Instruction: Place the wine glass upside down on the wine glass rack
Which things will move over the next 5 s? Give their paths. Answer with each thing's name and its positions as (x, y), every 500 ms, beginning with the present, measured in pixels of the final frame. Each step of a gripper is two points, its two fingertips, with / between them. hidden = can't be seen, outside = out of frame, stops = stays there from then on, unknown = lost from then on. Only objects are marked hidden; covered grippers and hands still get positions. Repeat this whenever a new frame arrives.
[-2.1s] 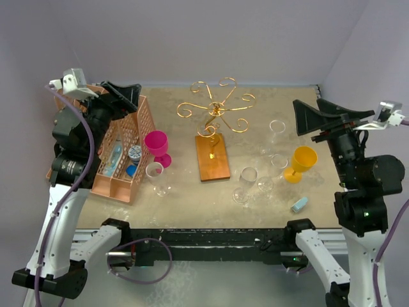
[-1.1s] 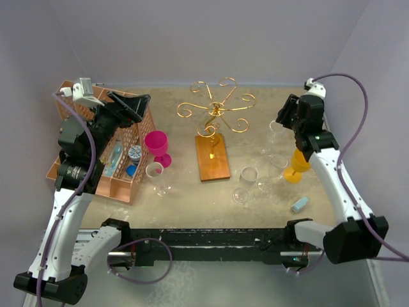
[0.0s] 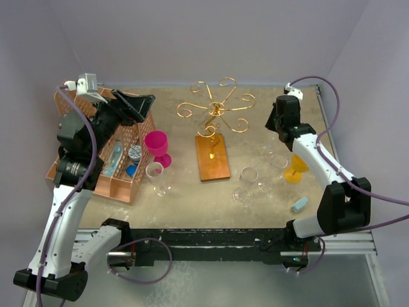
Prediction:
clear round wine glass: (273, 136) (271, 129) (294, 75) (289, 58) (275, 65) (263, 71) (260, 72) (250, 70) (200, 71) (166, 101) (175, 132)
robot's left gripper: (137, 98)/(153, 96) (144, 89)/(157, 86) (186, 70)/(189, 64) (242, 73)/(247, 66) (249, 59)/(252, 53) (251, 54)/(251, 53) (253, 56)/(253, 55) (246, 56)/(246, 55) (198, 49)/(199, 49) (147, 88)/(149, 88) (182, 130)/(183, 131)
robot's right gripper: (269, 121)/(272, 122) (273, 118)/(274, 118) (305, 74)/(305, 74) (310, 64)/(310, 64) (292, 74)/(292, 74) (287, 77)/(287, 77) (284, 79)/(284, 78) (279, 84)/(280, 81) (278, 90)/(284, 87) (278, 91)/(286, 89) (278, 92)/(288, 89)

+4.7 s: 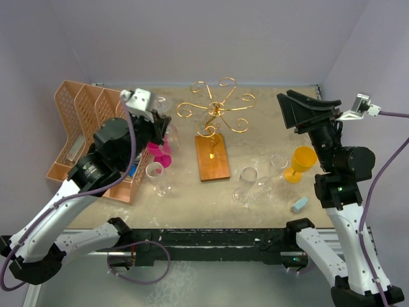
clear round wine glass: (166, 127) (183, 137) (187, 138) (191, 137) (190, 136) (188, 135) (187, 134) (187, 132) (188, 130) (189, 130) (193, 132)
robot's left gripper: (167, 116)/(169, 116) (187, 129)/(189, 130) (193, 130)/(194, 131) (196, 126)/(197, 127) (194, 127)/(195, 128) (192, 125)/(193, 126) (192, 126)/(193, 127) (187, 127)/(190, 129) (168, 128)/(180, 132) (172, 120)/(180, 116) (182, 121)/(186, 119)
robot's right gripper: (280, 92)/(288, 89) (271, 94)/(282, 89) (257, 94)/(268, 89) (226, 97)/(236, 92) (195, 107)/(206, 104) (193, 111)/(201, 109) (189, 115)/(193, 115) (190, 119)/(190, 119) (192, 117)/(192, 117) stops

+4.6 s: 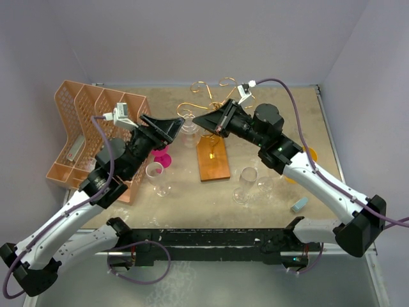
clear round wine glass: (190, 131) (194, 133) (198, 133) (199, 130) (197, 123) (191, 116) (183, 115) (180, 121) (182, 128) (183, 130) (186, 127)
robot's left gripper: (175, 123)/(183, 119) (184, 120)/(185, 119) (191, 120)/(191, 120) (190, 114)/(190, 114) (191, 104)/(191, 103) (186, 100)/(187, 100) (178, 98)/(179, 98) (175, 106)/(175, 105) (181, 111)/(182, 110) (180, 113)/(182, 109) (179, 119)/(184, 113)
robot's right gripper: (194, 120)/(194, 120) (195, 120)/(195, 120) (197, 114)/(201, 119) (214, 101)/(221, 107) (228, 94)/(235, 96) (241, 94)/(246, 93) (248, 95)/(252, 93) (244, 94)/(249, 93) (241, 97)/(245, 96) (239, 97)/(244, 97) (238, 101)/(243, 101)

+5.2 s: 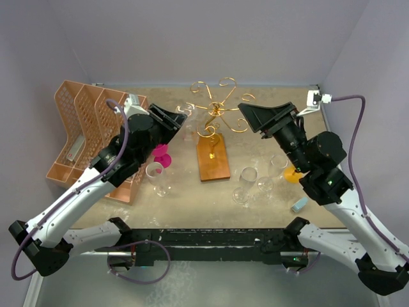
clear tall flute glass: (273, 172) (273, 172) (273, 172) (273, 172) (273, 172) (273, 173) (272, 170) (265, 159) (275, 143) (287, 126) (299, 116)
robot's left gripper: (178, 123)/(185, 116) (166, 112)/(179, 107) (174, 112)/(188, 113) (176, 112)/(190, 115) (175, 110)/(190, 113) (172, 109)/(187, 112) (171, 108)/(186, 110) (184, 99)/(197, 102) (213, 85)/(223, 83) (246, 103)/(258, 99) (263, 113)/(275, 106)
robot's right gripper: (241, 103)/(247, 105) (262, 116)/(271, 121) (253, 142)/(265, 149) (267, 144)/(277, 152) (266, 152)/(273, 158) (266, 152)/(271, 158) (268, 154)/(269, 154) (271, 145)/(271, 145) (289, 131)/(289, 131) (304, 117)/(304, 117) (319, 111)/(319, 111)

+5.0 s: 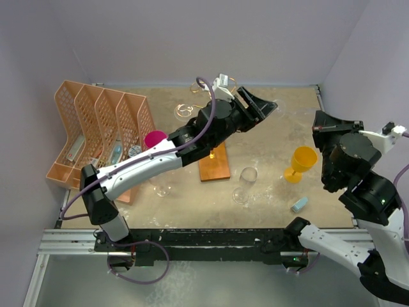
clear tall flute glass: (300, 115) (310, 108) (314, 106) (311, 106) (308, 106) (300, 106) (280, 102) (264, 119) (261, 123) (258, 128) (255, 130)
robot's left gripper: (264, 113)/(275, 105) (279, 110)/(289, 99) (290, 108)/(299, 95) (294, 98)/(298, 89) (297, 88)/(298, 85) (290, 80)/(290, 79) (270, 72)/(271, 72) (273, 91)/(274, 92) (274, 105)/(275, 106) (274, 110)/(275, 111) (269, 111)/(272, 114)
robot's right gripper: (319, 111)/(319, 111) (333, 105)/(333, 105) (343, 103)/(343, 103) (335, 106)/(335, 106) (338, 112)/(338, 112) (336, 117)/(333, 129) (322, 130)/(328, 136) (280, 121)/(295, 118) (255, 120)/(263, 118) (251, 119)/(257, 116) (248, 120)/(251, 118)

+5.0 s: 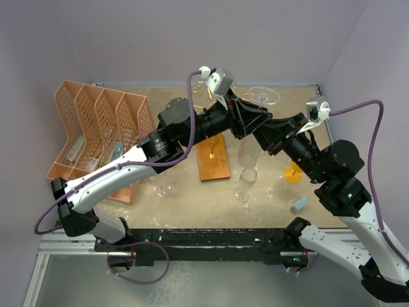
clear tall flute glass: (254, 130) (274, 114) (290, 102) (288, 91) (285, 82) (267, 93) (256, 99) (251, 104) (246, 108) (242, 114) (243, 117)
robot's left gripper: (269, 111)/(272, 115) (257, 100)/(269, 109) (202, 70)/(216, 72) (194, 73)/(208, 72) (202, 78)/(214, 77) (208, 83)/(220, 82) (203, 84)/(216, 84) (188, 80)/(202, 80) (186, 80)/(201, 80) stops
robot's right gripper: (248, 120)/(251, 118) (268, 104)/(272, 104) (283, 95)/(288, 96) (288, 82)/(293, 82) (283, 72)/(287, 71) (260, 89)/(262, 87) (250, 93)/(251, 90) (242, 100)/(243, 97) (240, 105)/(242, 102) (239, 111)/(240, 107) (241, 112)/(242, 108)

